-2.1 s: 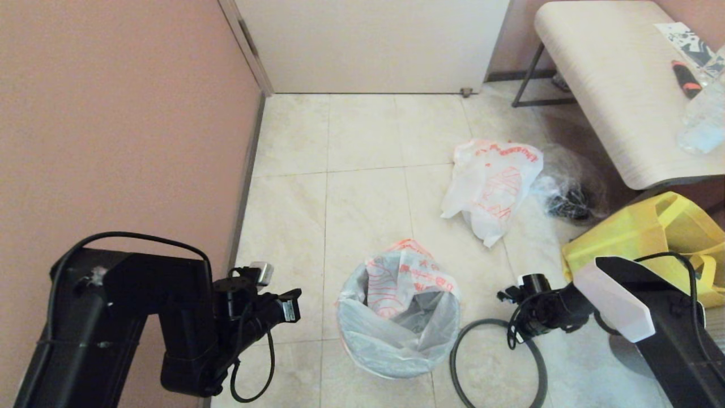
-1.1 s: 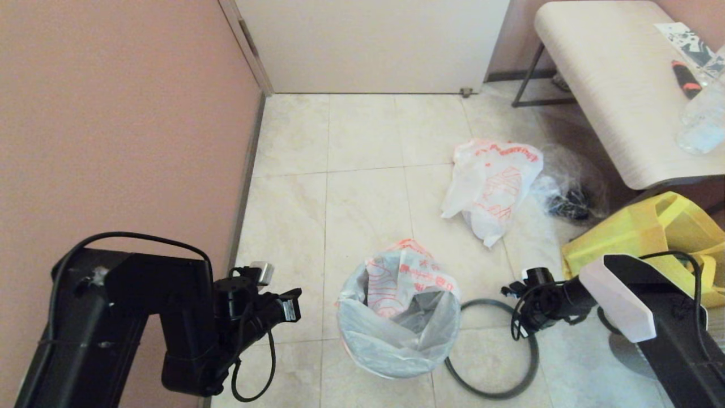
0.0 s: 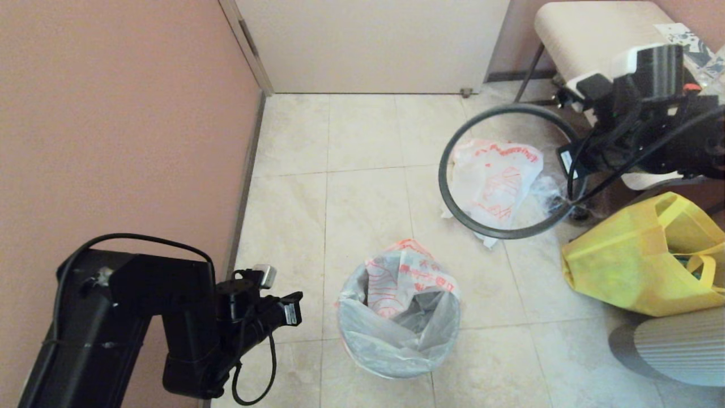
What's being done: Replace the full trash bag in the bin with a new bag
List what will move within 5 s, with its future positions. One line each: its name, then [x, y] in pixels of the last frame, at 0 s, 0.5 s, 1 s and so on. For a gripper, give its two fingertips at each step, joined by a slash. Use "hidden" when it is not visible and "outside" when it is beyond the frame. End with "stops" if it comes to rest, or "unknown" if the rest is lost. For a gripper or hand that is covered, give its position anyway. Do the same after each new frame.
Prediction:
gray plastic bin ring: [512, 171] [457, 161] [410, 283] [393, 306] [393, 309] [393, 311] [399, 303] stops
robot's right gripper: [580, 151]/[584, 150] [530, 158]/[534, 158] [475, 265]/[478, 265] [449, 291]/[452, 290] [458, 291]/[460, 291] [449, 293]/[452, 293] [455, 285]/[458, 284] [462, 288]/[464, 288] stops

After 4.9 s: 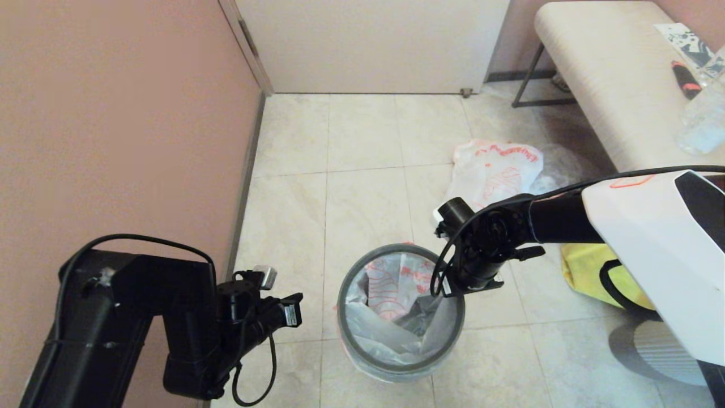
robot's left gripper: [300, 297]/[301, 297] [300, 297]/[301, 297] [300, 297]/[301, 297] [300, 298]/[301, 298] [300, 298]/[301, 298] [300, 298]/[301, 298] [301, 298]/[301, 298] [306, 306]/[306, 307] [296, 307]/[297, 307] [337, 281]/[338, 281] [346, 291]/[346, 291]
robot's right gripper: [458, 289]/[461, 289] [451, 293]/[453, 292] [450, 294]/[452, 294] [457, 292]/[459, 291] [454, 292]/[456, 291] [447, 290]/[450, 290] [435, 292]/[460, 286] [426, 295]/[458, 293] [451, 304]/[451, 304] stops

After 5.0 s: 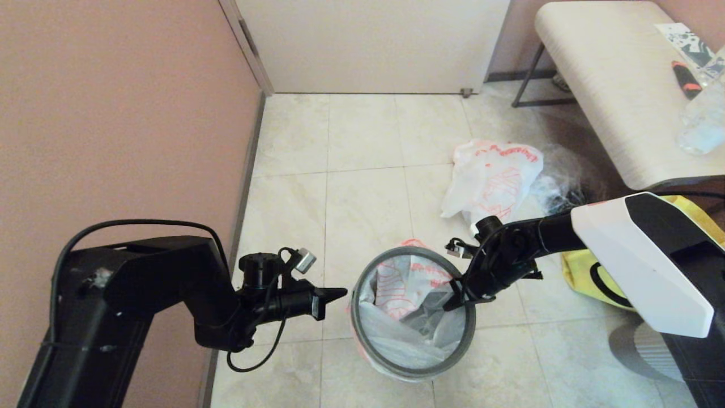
gray plastic bin ring: [413, 311] [397, 313] [392, 314] [391, 314] [391, 315] [390, 316] [390, 321] stops
trash bin with white liner: [410, 314] [397, 315] [391, 317] [390, 318] [390, 318] [390, 319] [389, 324] stops
robot's left gripper: [346, 291]/[346, 291] [337, 293]/[337, 293] [318, 287]/[319, 287] [338, 285]/[339, 285] [342, 292]/[342, 292] [337, 286]/[337, 286] [307, 224]/[308, 224] [200, 198]/[201, 198] [37, 227]/[39, 227] outside outside
robot's right gripper: [448, 307]/[448, 307] [440, 308]/[441, 308] [441, 310]/[441, 310] [447, 306]/[447, 306] [445, 308]/[445, 308] [445, 306]/[445, 306] [485, 269]/[486, 269] [651, 320]/[653, 320] outside outside outside

